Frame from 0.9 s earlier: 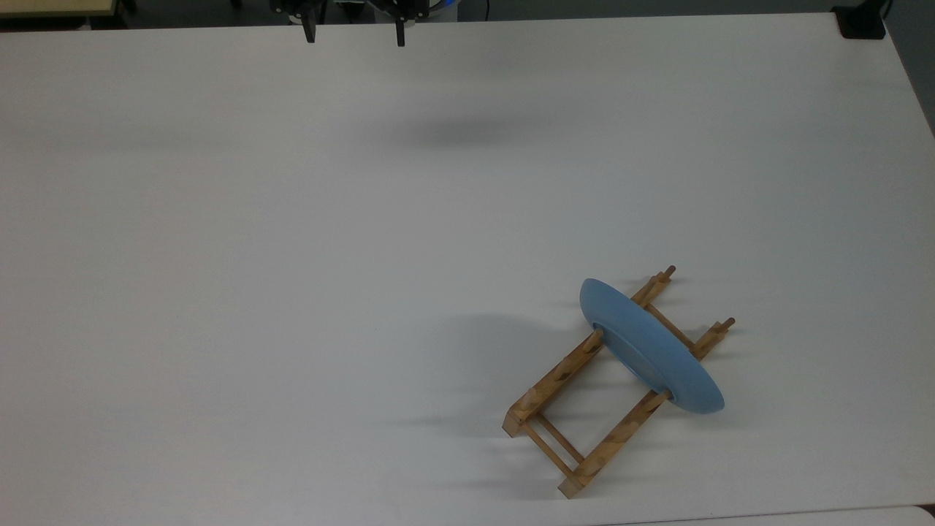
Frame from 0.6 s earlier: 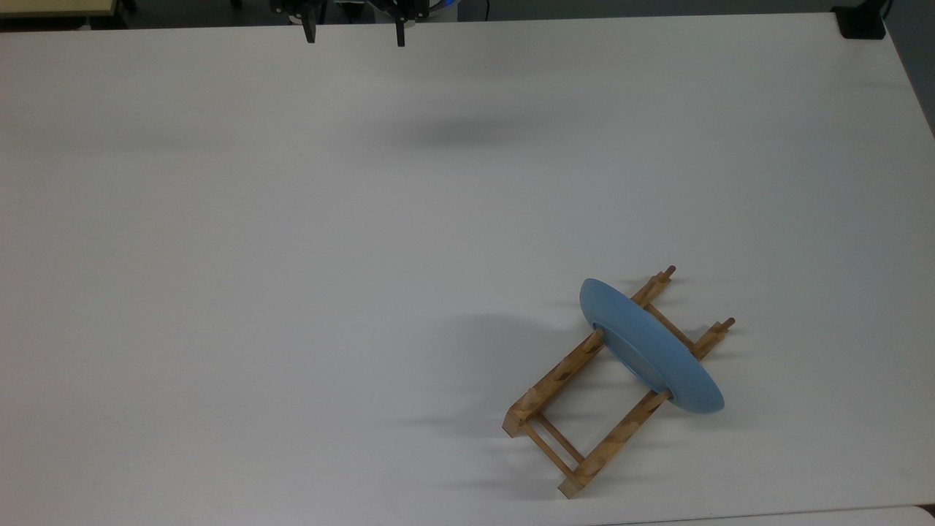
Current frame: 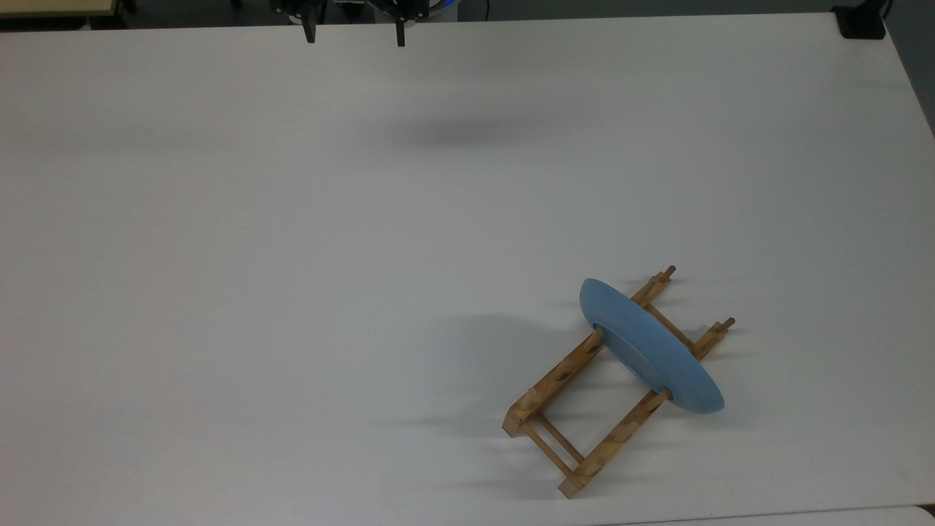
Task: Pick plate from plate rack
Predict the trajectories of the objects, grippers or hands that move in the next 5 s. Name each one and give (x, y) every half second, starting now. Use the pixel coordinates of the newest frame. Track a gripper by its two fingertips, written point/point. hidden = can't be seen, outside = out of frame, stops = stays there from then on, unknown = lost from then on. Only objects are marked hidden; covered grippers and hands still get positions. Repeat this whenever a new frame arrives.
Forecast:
gripper: (318, 37)/(399, 41) (318, 39)/(399, 43) (329, 45)/(413, 49) (397, 92)/(483, 98) (451, 134)/(539, 148) (511, 190)/(596, 210) (547, 238)/(617, 263) (566, 275)/(617, 297) (575, 285)/(612, 300) (580, 292)/(603, 302) (588, 297)/(593, 299)

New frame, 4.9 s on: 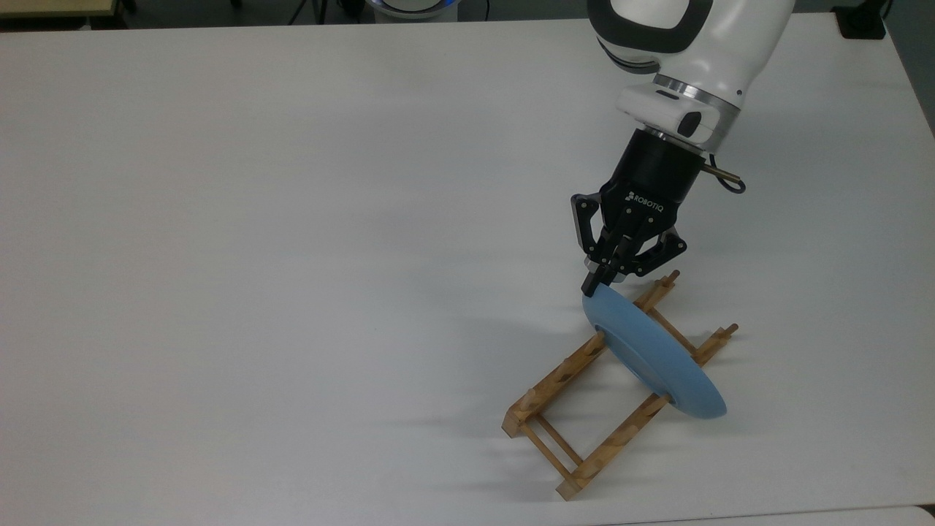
blue plate: (654, 351) (657, 350) (673, 334) (678, 299) (616, 268) (528, 223) (474, 144) (445, 113) (433, 135) (430, 146) (430, 145)
gripper: (587, 297)/(594, 300) (589, 297)/(593, 300) (596, 281)/(601, 283) (601, 222)/(607, 225) (526, 209)/(532, 211) (441, 185)/(446, 186) (392, 137)/(397, 136) (390, 155)/(392, 152) (395, 189)/(397, 186) (366, 204)/(398, 183) (340, 170)/(408, 152)

